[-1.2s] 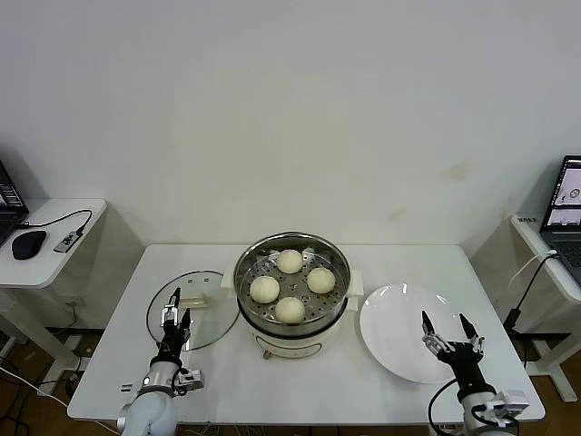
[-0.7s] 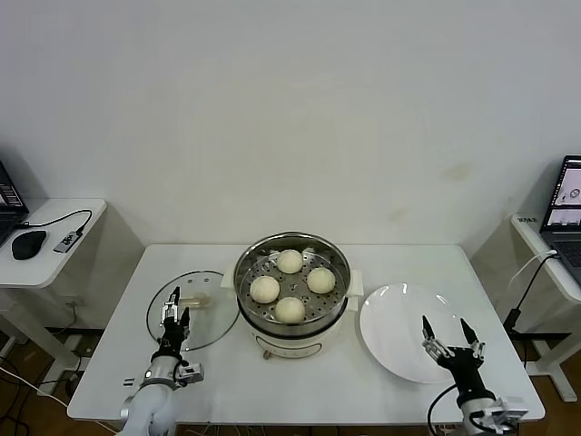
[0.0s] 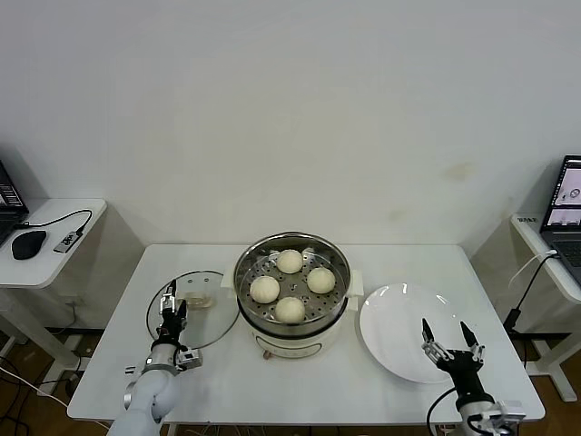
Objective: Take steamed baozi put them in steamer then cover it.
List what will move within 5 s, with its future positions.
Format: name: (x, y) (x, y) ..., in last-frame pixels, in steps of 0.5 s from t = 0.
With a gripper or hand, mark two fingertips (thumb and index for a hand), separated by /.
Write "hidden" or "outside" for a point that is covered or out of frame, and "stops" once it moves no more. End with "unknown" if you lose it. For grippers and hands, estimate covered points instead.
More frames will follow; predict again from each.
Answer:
glass lid with cream handle: (193, 310) (193, 310) (193, 310) (190, 309) (188, 309) (170, 302) (151, 294) (150, 285) (194, 272) (247, 265) (271, 269)
robot's left gripper: (174, 279)/(184, 299) (176, 272)/(187, 293) (173, 269)/(185, 289) (176, 281)/(183, 291) (177, 286)/(178, 288) (161, 283)/(163, 285) (141, 276)/(142, 278) (120, 255)/(122, 257) (171, 242)/(173, 244) (249, 226)/(250, 228) (291, 231)/(291, 234)
robot's right gripper: (460, 322)/(424, 319) (459, 324)/(424, 320) (459, 326)/(424, 322) (461, 326)/(425, 322) (462, 325)/(426, 321) (459, 318)/(424, 314) (460, 314)/(425, 310) (462, 313)/(427, 309) (469, 315)/(432, 309) (469, 316)/(432, 311) (472, 318)/(435, 313)

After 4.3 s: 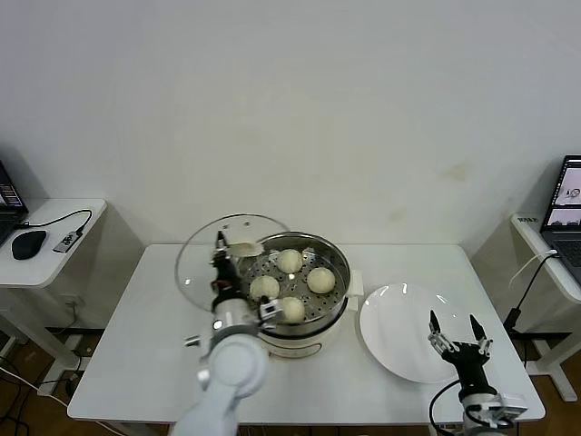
glass lid with cream handle: (237, 263) (261, 268) (285, 272) (294, 274) stops
human hand: outside outside (22, 248)/(36, 243) (26, 249)/(40, 244) (34, 251)/(46, 246) (39, 253)/(50, 248) stops
robot's left gripper: (218, 231)/(219, 234) (282, 227)/(283, 230) (290, 236)/(291, 238) (284, 239)/(285, 242) (279, 243)/(280, 246) (280, 246)/(281, 248) (282, 246)/(285, 257) (283, 239)/(293, 266) (254, 237)/(274, 264) (184, 273)/(220, 289) (168, 310)/(208, 317)
robot's right gripper: (469, 315)/(432, 310) (472, 318)/(435, 312) (470, 318)/(433, 312) (470, 317)/(433, 312) (468, 318)/(431, 313) (468, 318)/(432, 313) (468, 318)/(431, 313) (467, 319)/(431, 314) (461, 321)/(424, 317) (444, 328)/(407, 328) (435, 338)/(399, 341)

